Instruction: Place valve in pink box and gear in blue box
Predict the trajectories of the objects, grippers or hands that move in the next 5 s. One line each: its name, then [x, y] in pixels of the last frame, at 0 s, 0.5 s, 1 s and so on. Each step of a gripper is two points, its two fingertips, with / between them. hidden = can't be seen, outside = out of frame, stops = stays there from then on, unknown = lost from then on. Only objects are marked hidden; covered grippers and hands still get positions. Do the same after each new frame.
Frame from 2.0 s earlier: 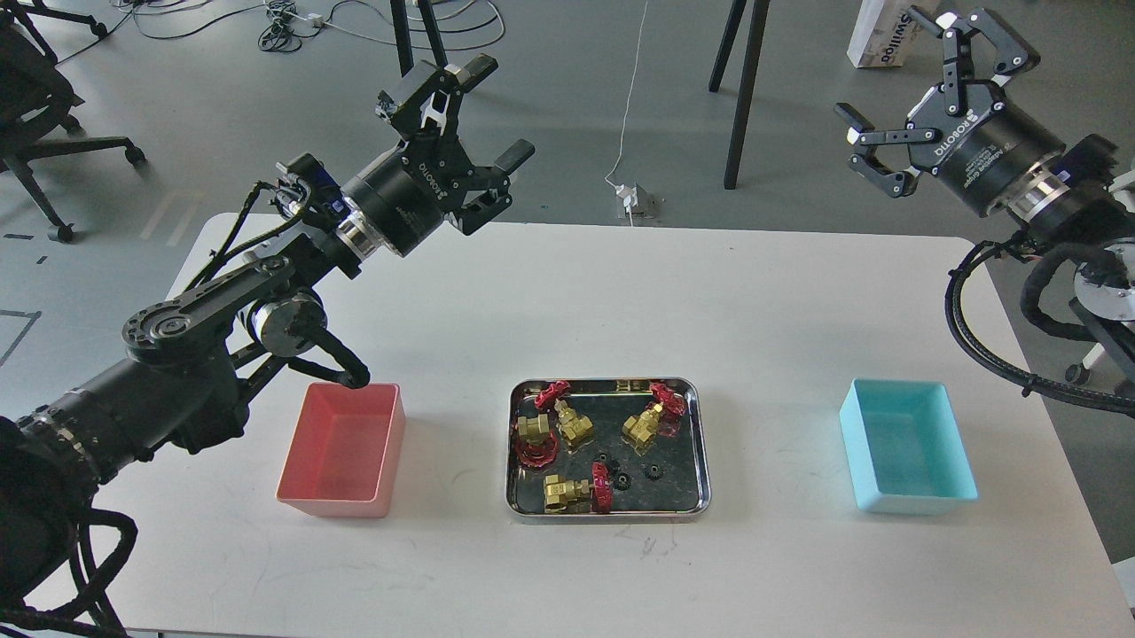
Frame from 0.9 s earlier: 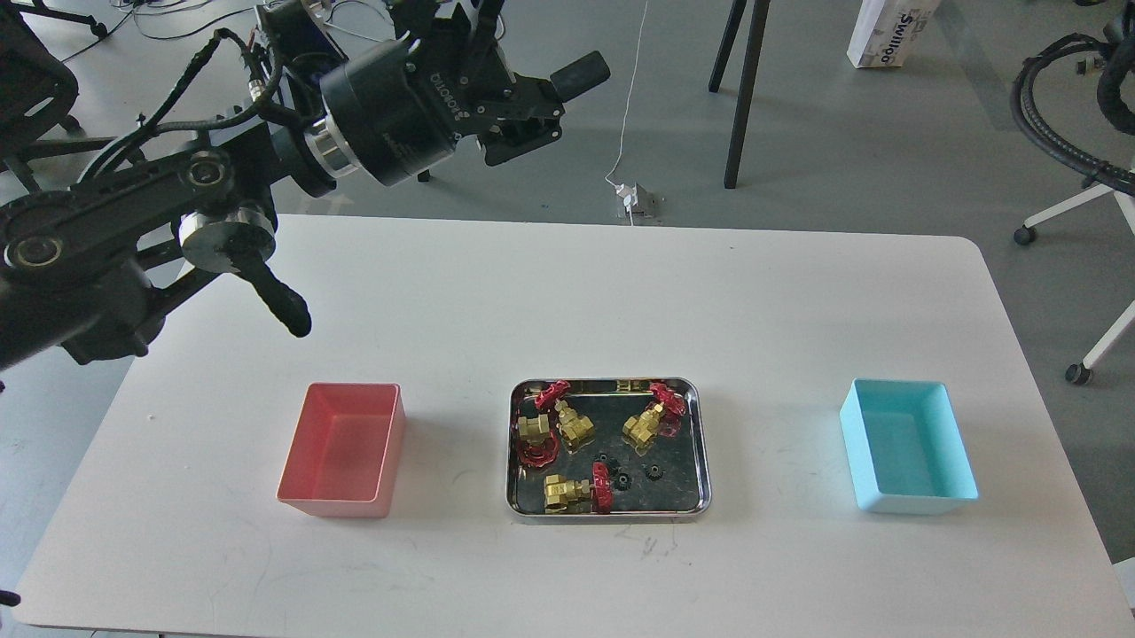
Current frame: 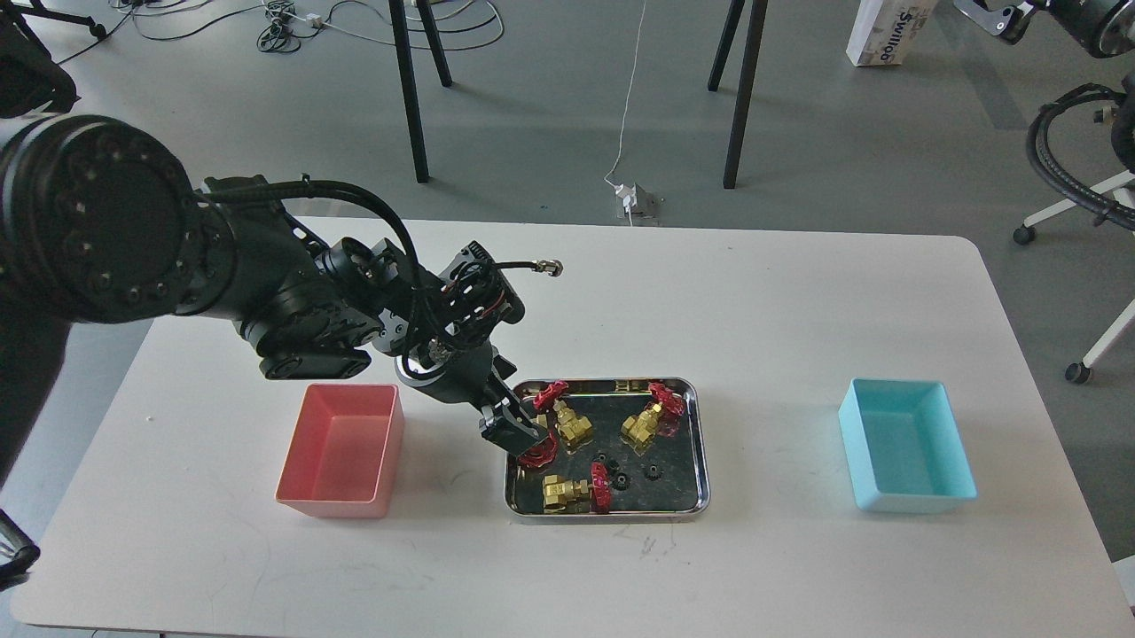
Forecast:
brass valve with red handwheel: [534, 441] [534, 441] [534, 441] [535, 440] [538, 438] [530, 418] [488, 367] [364, 393] [352, 422] [349, 433] [356, 439]
robot's left gripper: [545, 432]/[513, 375] [551, 446]/[519, 394] [549, 444]/[523, 404] [545, 433]/[528, 406] [548, 431]/[538, 414] [576, 421]/[565, 403] [492, 351]/[479, 334] [362, 377]/[349, 361] [356, 404]/[342, 390] [356, 417]/[343, 403] [357, 423]/[344, 409]

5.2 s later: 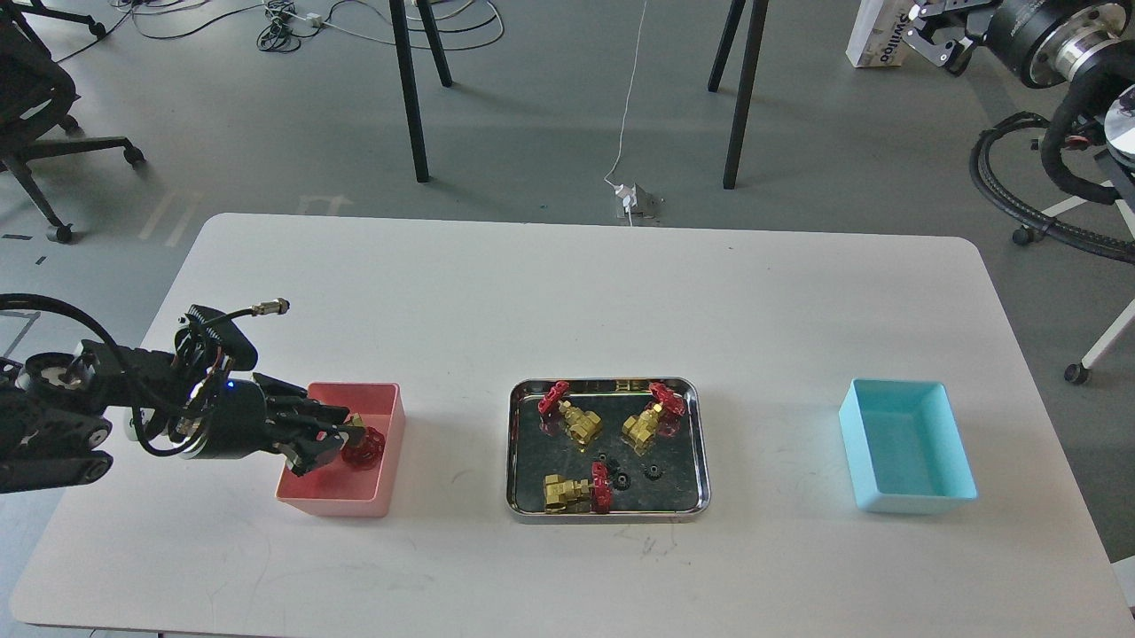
robot's left gripper: [359, 424]/[346, 410] [394, 279]/[370, 268] outside outside outside/[466, 20] outside/[465, 23] outside/[464, 40] outside/[463, 49] outside/[467, 60] outside/[465, 63] outside/[464, 72]
robot's right gripper: outside outside/[860, 11] [668, 199]/[727, 226] [644, 433]/[688, 392] [653, 452]/[684, 417] [667, 478]/[698, 444] [655, 474]/[685, 440] [656, 469]/[681, 443] [640, 477]/[664, 450] [636, 473]/[659, 448] [642, 468]/[666, 442]

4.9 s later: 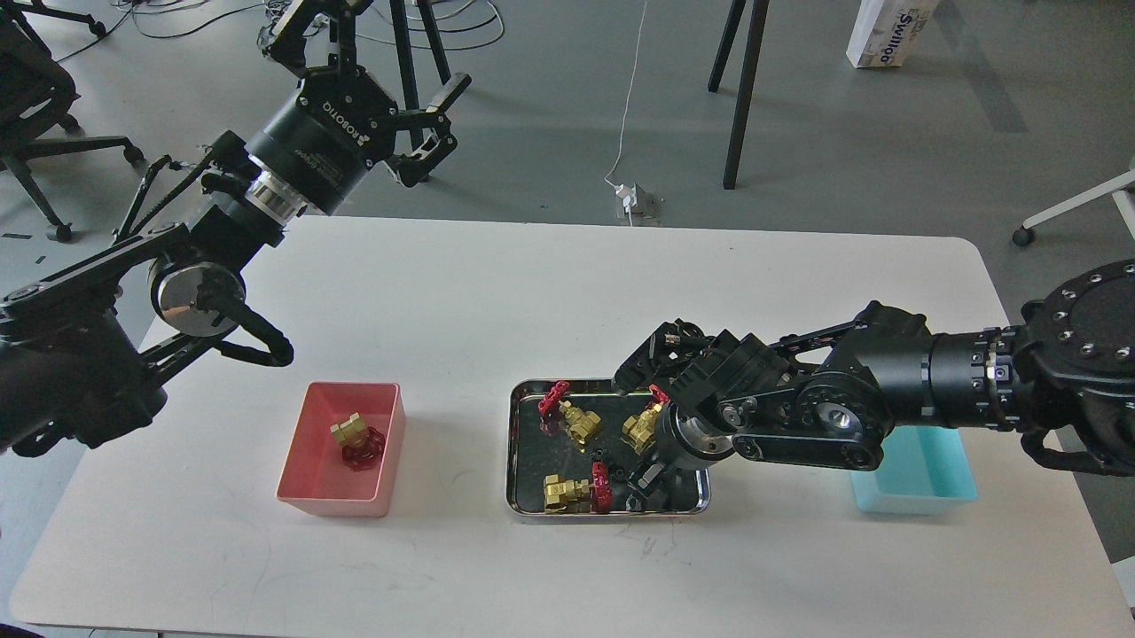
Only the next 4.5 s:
small black gear: hidden hidden hidden hidden hidden hidden hidden [895, 369] [902, 415] [906, 458]
robot's left gripper: outside/[464, 71] outside/[463, 77] outside/[458, 83] [393, 1]/[465, 90] [389, 6]/[460, 93] [388, 10]/[459, 96] [396, 16]/[466, 102] [427, 33]/[493, 116] [448, 41]/[510, 124] [420, 39]/[481, 119]
robot's right gripper: [640, 468]/[664, 442] [652, 470]/[676, 445] [647, 468]/[671, 443] [645, 474]/[668, 449] [648, 478]/[665, 461] [655, 473]/[660, 468] [654, 407]/[658, 404] [896, 362]/[901, 363] [912, 401]/[918, 403] [886, 244]/[916, 288]

